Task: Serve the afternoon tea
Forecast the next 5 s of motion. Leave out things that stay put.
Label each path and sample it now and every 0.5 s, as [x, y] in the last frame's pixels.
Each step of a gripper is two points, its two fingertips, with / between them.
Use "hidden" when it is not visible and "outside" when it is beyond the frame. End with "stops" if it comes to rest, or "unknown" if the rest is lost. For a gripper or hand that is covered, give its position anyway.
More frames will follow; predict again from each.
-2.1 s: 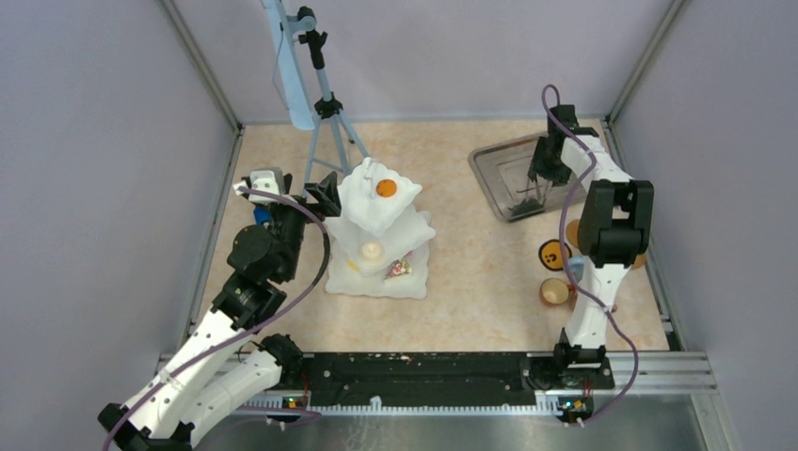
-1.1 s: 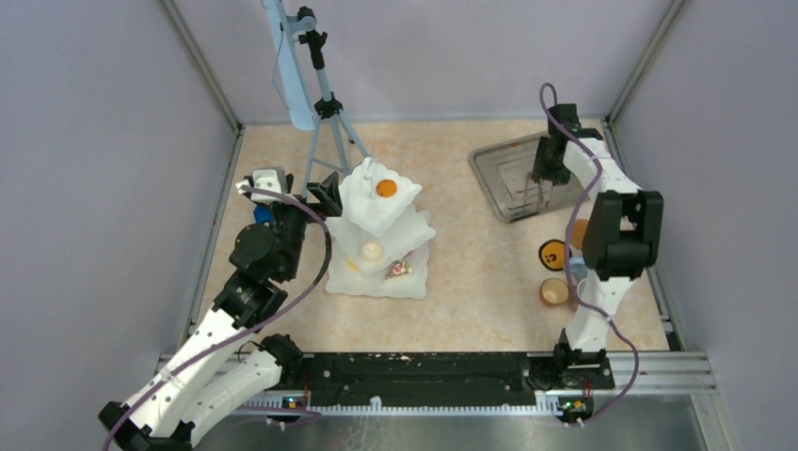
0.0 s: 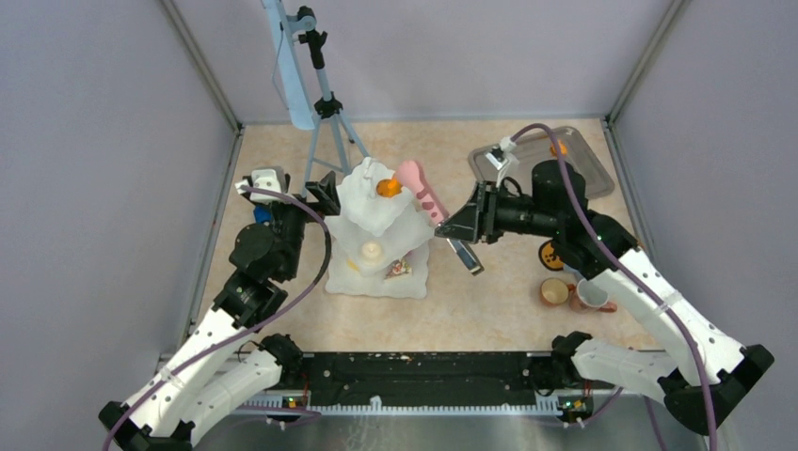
pink-tipped tongs: [438, 214] [415, 227] [417, 227] [448, 207] [537, 168] [553, 179] [554, 174] [557, 173] [554, 179] [536, 194] [496, 220]
orange fish-shaped pastry: [394, 186] [374, 204] [379, 211] stops
orange fish-shaped pastry: [559, 147] [559, 147] [559, 147] [559, 147] hidden [559, 147] hidden hidden [555, 156] [529, 166] [469, 179]
robot's right gripper: [436, 230]/[444, 228] [414, 244]/[422, 242] [415, 245]/[426, 242] [441, 219]/[455, 216] [537, 183]/[555, 187] [559, 182]/[577, 184] [554, 175]/[571, 176] [554, 175]/[568, 177] [549, 184]/[561, 187] [532, 209]/[542, 213] [487, 240]/[494, 238]

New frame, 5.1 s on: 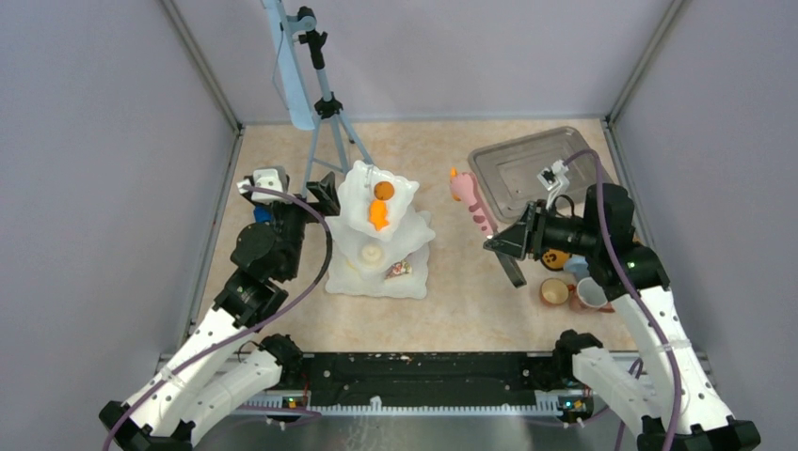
pink-tipped tongs: [486, 225] [440, 239] [397, 240] [382, 234] [381, 232] [381, 232] [397, 238] [462, 237] [509, 193] [513, 187] [518, 185]
orange fish-shaped pastry: [455, 182] [399, 201] [353, 207] [342, 201] [344, 202] [340, 208] stops
robot's left gripper: [287, 176]/[330, 173] [283, 177]/[326, 172] [268, 179]/[312, 171] [267, 180]/[311, 171] [267, 179]/[311, 171] [269, 179]/[312, 171] stops
robot's right gripper: [485, 242]/[492, 240] [427, 264]/[433, 258] [387, 254]/[395, 248] [382, 251]/[393, 244] [385, 250]/[396, 242] [382, 251]/[396, 240] [398, 261]/[409, 249] [466, 260]/[476, 251] [509, 196]/[521, 199] [505, 185]/[517, 192] [502, 190]/[532, 202]

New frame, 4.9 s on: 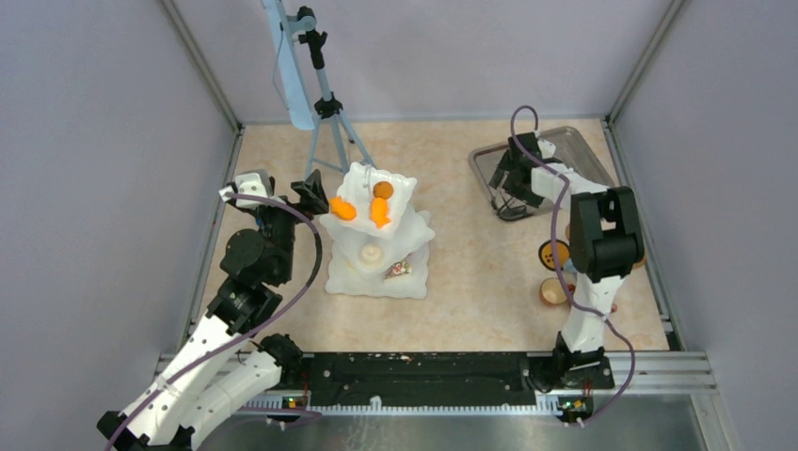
black-rimmed orange smiley coaster: [555, 254] [555, 254] [555, 254] [546, 259] [521, 267] [508, 262] [501, 259] [501, 259] [491, 259] [487, 266] [481, 257]
robot's right gripper: [499, 188]/[527, 201] [538, 219]/[571, 233] [546, 235]/[577, 250] [522, 229]/[551, 244] [506, 240]/[537, 252] [512, 262]/[544, 277] [481, 244]/[514, 254] [486, 258]/[520, 264] [473, 251]/[507, 253] [471, 267]/[506, 267] [463, 259]/[495, 260]

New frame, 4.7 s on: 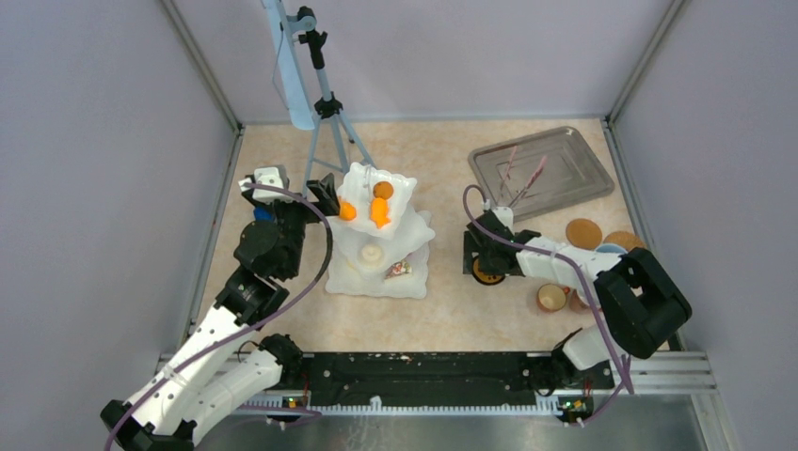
black-rimmed orange smiley coaster: [487, 270] [478, 250] [471, 234] stops
small orange cup: [551, 298] [551, 298] [551, 298] [551, 298] [551, 298] [551, 298] [544, 292] [504, 257] [482, 230] [479, 223] [476, 226]
robot's right gripper: [471, 269]/[505, 269] [455, 244]/[486, 245] [458, 234]/[492, 233] [507, 229]/[548, 235] [526, 289]/[556, 300] [527, 289]/[547, 296] [535, 291]/[536, 292] [487, 242]/[487, 242] [467, 215]/[468, 215] [472, 217]/[472, 217] [465, 217]/[474, 224]

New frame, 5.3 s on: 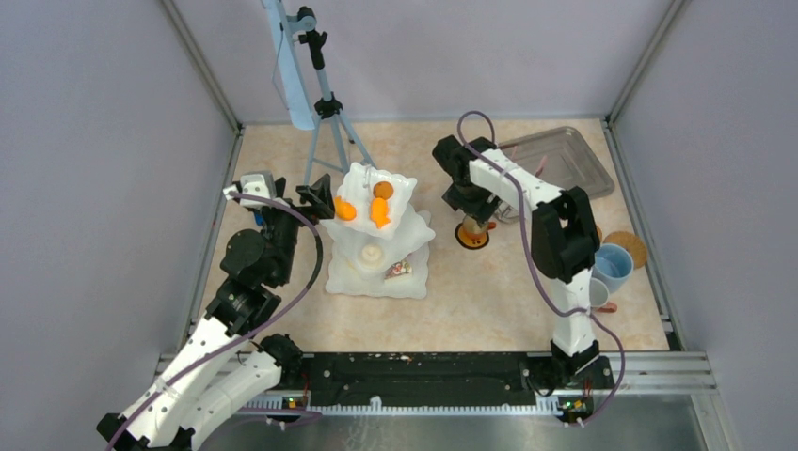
round brown coaster: [582, 233] [582, 233] [582, 233] [581, 235] [546, 255] [497, 274] [471, 279] stops
robot's right gripper: [459, 210]/[482, 224] [558, 185]/[587, 204] [562, 217]/[588, 233] [552, 213]/[574, 227] [512, 239]/[533, 251] [463, 273]/[485, 282] [437, 267]/[458, 275] [443, 264]/[467, 273] [453, 256]/[478, 265] [453, 251]/[478, 259] [462, 250]/[495, 255]

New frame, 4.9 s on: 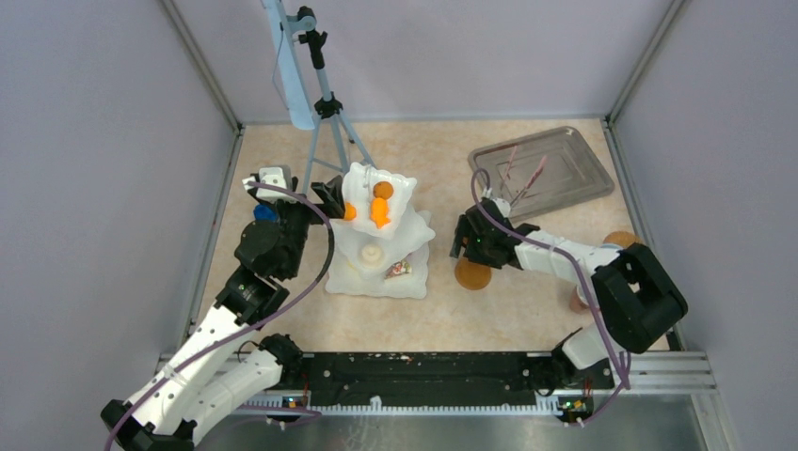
pink mug with white interior: [591, 295] [591, 295] [590, 295] [563, 292] [520, 283] [487, 267] [479, 265] stops
robot's right gripper: [453, 252]/[480, 259] [514, 243]/[551, 258] [569, 268]/[593, 296] [563, 282]/[565, 284] [516, 277]/[518, 278] [467, 254]/[469, 254] [466, 255]/[468, 256] [455, 253]/[474, 255] [556, 182]/[586, 199] [608, 225]/[623, 247] [610, 224]/[624, 246]

